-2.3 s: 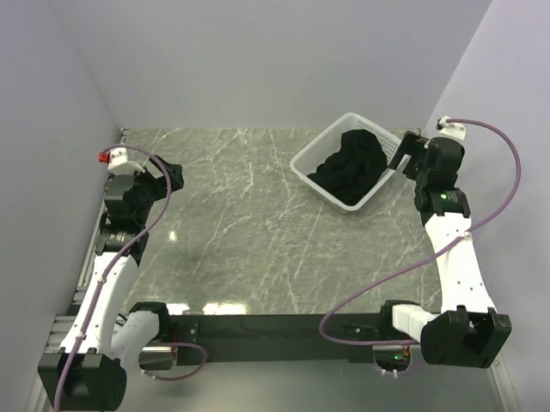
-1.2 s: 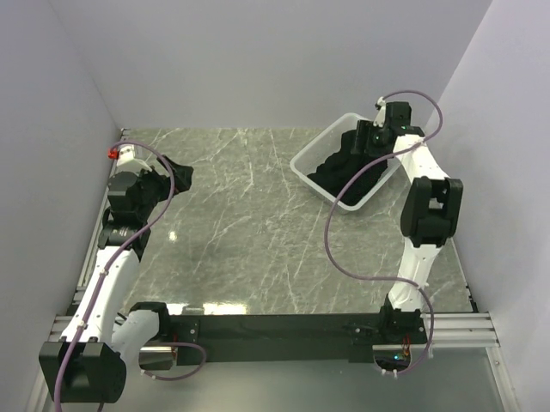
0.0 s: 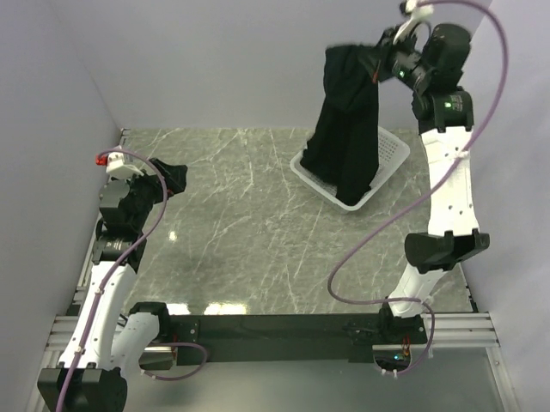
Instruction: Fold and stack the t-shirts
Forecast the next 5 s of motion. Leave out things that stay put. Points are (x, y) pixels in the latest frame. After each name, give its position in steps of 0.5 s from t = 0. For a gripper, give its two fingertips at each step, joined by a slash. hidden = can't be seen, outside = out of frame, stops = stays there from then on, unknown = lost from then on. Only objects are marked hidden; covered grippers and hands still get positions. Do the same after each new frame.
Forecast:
black t-shirt: (346, 125) (313, 62) (295, 179) (303, 242) stops
white plastic basket: (350, 161) (350, 161) (350, 161) (350, 161) (350, 161) (350, 161) (351, 161) (353, 161) (345, 162) (283, 162) (194, 161)
robot's left gripper: (159, 175)/(184, 166) (152, 174)/(179, 166) (145, 179)/(174, 170) (149, 178)/(177, 170) (176, 172)/(199, 167) (248, 163)/(267, 159) (282, 157)/(305, 158) (291, 157)/(303, 160) (297, 158)/(301, 160) (241, 133)/(245, 134) (154, 165)/(158, 164)
robot's right gripper: (358, 53)/(358, 53) outside (298, 74)/(298, 74) (282, 203)/(293, 183) (320, 181)/(338, 162) (342, 186)/(363, 178) (350, 197)/(371, 191) (353, 200)/(374, 196) stops

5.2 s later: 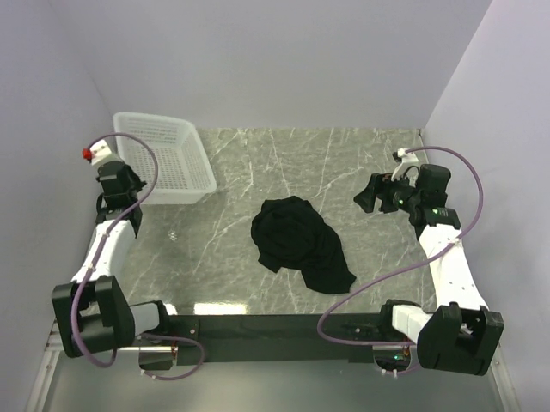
black t-shirt: (302, 243) (302, 243) (302, 243) (302, 243) (302, 243) (302, 240) (300, 220) stops
white plastic basket: (164, 161) (154, 157) (149, 158) stops
robot's left gripper: (128, 176)/(131, 173) (117, 185)/(121, 182) (103, 195)/(125, 180) (131, 174)/(153, 163) (166, 190)/(185, 182) (178, 189)/(197, 183) (189, 189)/(208, 185) (191, 187)/(210, 185) (198, 188)/(216, 186) (203, 190)/(221, 187) (203, 190)/(221, 188)
robot's right gripper: (355, 197)/(376, 194) (355, 199)/(375, 195) (348, 216)/(363, 204) (306, 244)/(306, 224) (291, 242)/(294, 231) (292, 205)/(292, 205) (301, 138)/(301, 138) (299, 106)/(299, 106) (303, 138)/(322, 126) (280, 230)/(290, 219) (282, 235)/(296, 230)

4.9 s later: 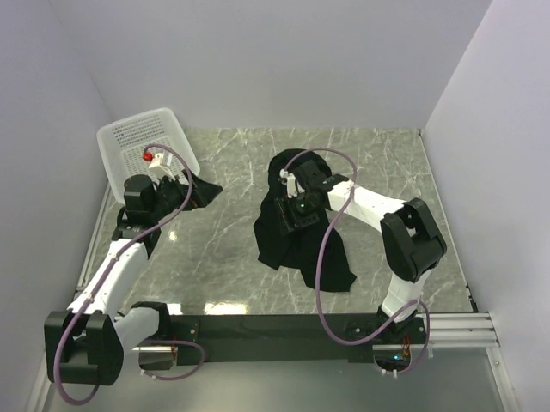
black t-shirt: (301, 223) (301, 220) (301, 217) (306, 211) (326, 210) (343, 212) (346, 213) (320, 217) (307, 223) (305, 225) (303, 226)
robot's left gripper: (203, 190)/(221, 187) (202, 193)/(220, 191) (202, 195)/(220, 193) (205, 194)/(222, 191) (226, 190)/(243, 188) (259, 200)/(278, 199) (288, 209)/(289, 209) (244, 212)/(244, 212) (231, 241)/(232, 241) (231, 197)/(252, 199) (261, 178)/(278, 182)
robot's right gripper: (282, 235)/(296, 230) (288, 235)/(299, 232) (294, 228)/(294, 228) (330, 200)/(330, 200) (388, 181)/(388, 181) (409, 167)/(409, 167) (405, 172)/(405, 172) (408, 174)/(408, 174) (402, 178)/(402, 178) (391, 196)/(391, 196) (388, 195)/(388, 195)

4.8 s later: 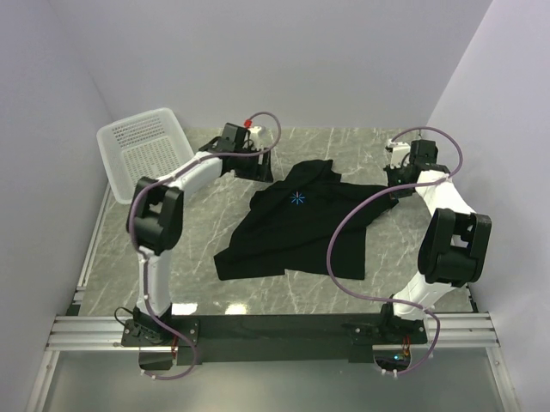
black t-shirt: (303, 226) (303, 226) (303, 226) (303, 226) (292, 217) (291, 220) (291, 220) stops
robot's left gripper: (256, 178)/(273, 180) (278, 178)/(292, 188) (281, 183)/(292, 191) (285, 177)/(285, 177) (239, 178)/(239, 178) (232, 203)/(243, 202) (242, 181)/(259, 182) (258, 187)/(273, 193) (255, 187)/(255, 187) (220, 171)/(220, 171) (219, 174)/(219, 174)
robot's right gripper: (389, 195)/(389, 195) (387, 195)/(387, 195) (386, 196)/(386, 196) (385, 196)/(385, 196) (385, 189)/(385, 189) (382, 205)/(382, 205) (380, 221)/(380, 221) (379, 221)/(379, 221) (379, 221)/(379, 221) (380, 220)/(380, 220) (381, 216)/(381, 216)

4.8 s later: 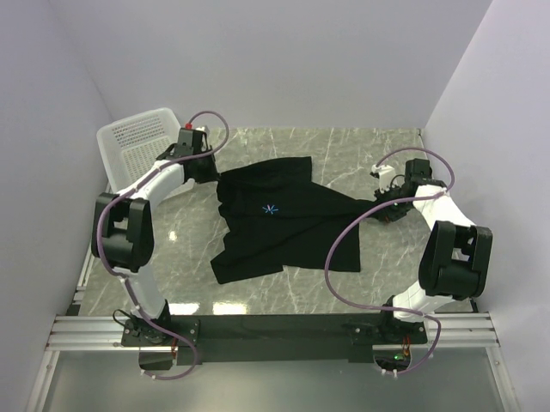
robot's left gripper: (219, 178)/(219, 178) (220, 174)/(220, 174) (215, 187)/(228, 186) (237, 146)/(251, 148) (252, 164)/(267, 169) (248, 162)/(262, 170) (252, 172)/(252, 173) (230, 150)/(230, 150) (233, 138)/(233, 138) (232, 138)/(232, 138) (229, 131)/(229, 131)
robot's right gripper: (380, 219)/(380, 219) (381, 229)/(381, 229) (378, 249)/(384, 239) (365, 215)/(373, 207) (361, 214)/(369, 208) (359, 217)/(367, 211) (359, 217)/(367, 210) (362, 214)/(371, 208) (371, 201)/(381, 196) (367, 206)/(377, 202) (369, 197)/(369, 197)

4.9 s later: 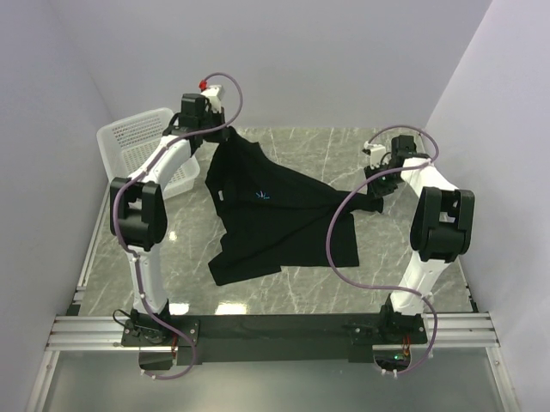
robot's right gripper: (368, 198)/(370, 197) (370, 168)/(370, 168) (359, 195)/(367, 191) (358, 200)/(366, 194) (361, 182)/(361, 182) (358, 152)/(358, 151) (345, 182)/(352, 176) (339, 184)/(342, 182) (338, 162)/(338, 162) (320, 147)/(320, 147) (326, 205)/(326, 205)

